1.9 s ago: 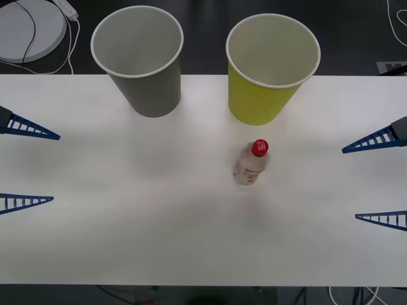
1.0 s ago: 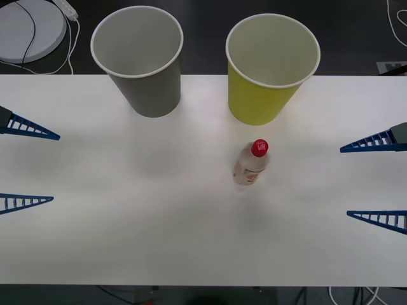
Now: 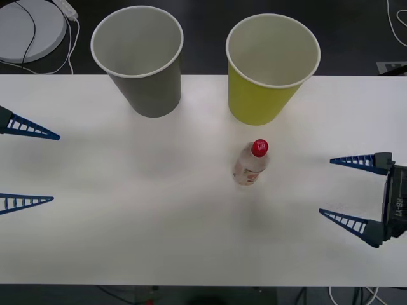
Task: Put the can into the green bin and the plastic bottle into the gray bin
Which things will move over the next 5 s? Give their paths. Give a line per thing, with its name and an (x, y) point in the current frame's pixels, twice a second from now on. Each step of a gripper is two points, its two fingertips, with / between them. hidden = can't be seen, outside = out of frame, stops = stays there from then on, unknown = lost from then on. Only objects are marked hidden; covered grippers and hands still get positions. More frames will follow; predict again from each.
robot's right gripper: (321, 210)/(331, 164) (308, 205)/(323, 164) (290, 203)/(307, 165) (274, 199)/(293, 163) (258, 191)/(279, 156) (245, 184)/(267, 151) (236, 177)/(259, 145) (226, 174)/(249, 142) (224, 173)/(246, 142) (233, 161)/(239, 153) (236, 161)/(242, 154)

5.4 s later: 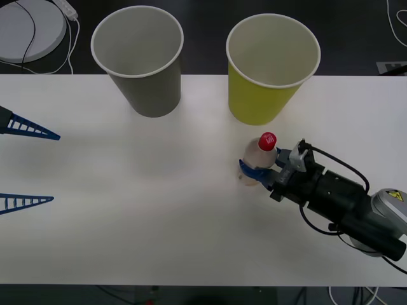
clear plastic bottle with red cap: (258, 159) (267, 157) (284, 148) (301, 136) (301, 125) (297, 108) (291, 86) (286, 70) (282, 56) (270, 46) (250, 39)
robot's right gripper: (241, 157)/(247, 149) (247, 153)/(253, 145) (265, 150)/(271, 141) (283, 134)/(288, 124) (281, 127)/(287, 115) (268, 119)/(273, 107) (261, 97)/(268, 86) (256, 72)/(263, 61) (254, 59)/(261, 48) (244, 50)/(251, 39) (222, 42)/(229, 32)

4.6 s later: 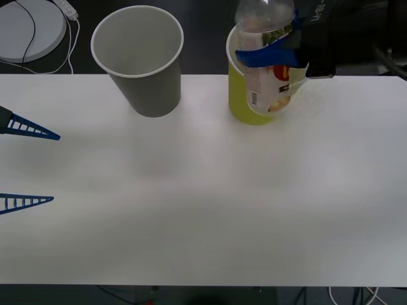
clear plastic bottle with red cap: (266, 44) (246, 37) (225, 32) (204, 27) (187, 23) (174, 20) (164, 17) (157, 16) (150, 17) (145, 34) (141, 51)
robot's right gripper: (238, 48)/(245, 37) (218, 40)/(225, 30) (201, 27)/(208, 17) (180, 17)/(187, 8) (159, 11)/(167, 3) (144, 6)/outside (137, 4)/outside (131, 5)/outside (119, 0)/outside (113, 0)/outside (98, 5)/outside

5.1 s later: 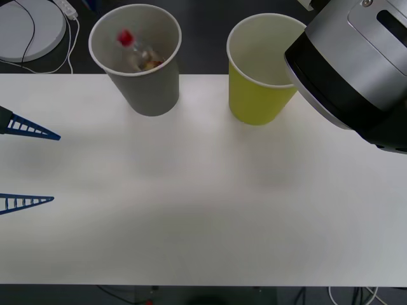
clear plastic bottle with red cap: (140, 55) (148, 58) (155, 61) (158, 64) stops
robot's right gripper: (93, 7)/outside (92, 7)/outside (96, 7)/outside (124, 1)/outside (173, 8)/outside (220, 15)/outside (252, 39)/(274, 1) (279, 90)/(290, 43) (302, 140)/(306, 85) (326, 176)/(324, 118) (337, 191)/(333, 133)

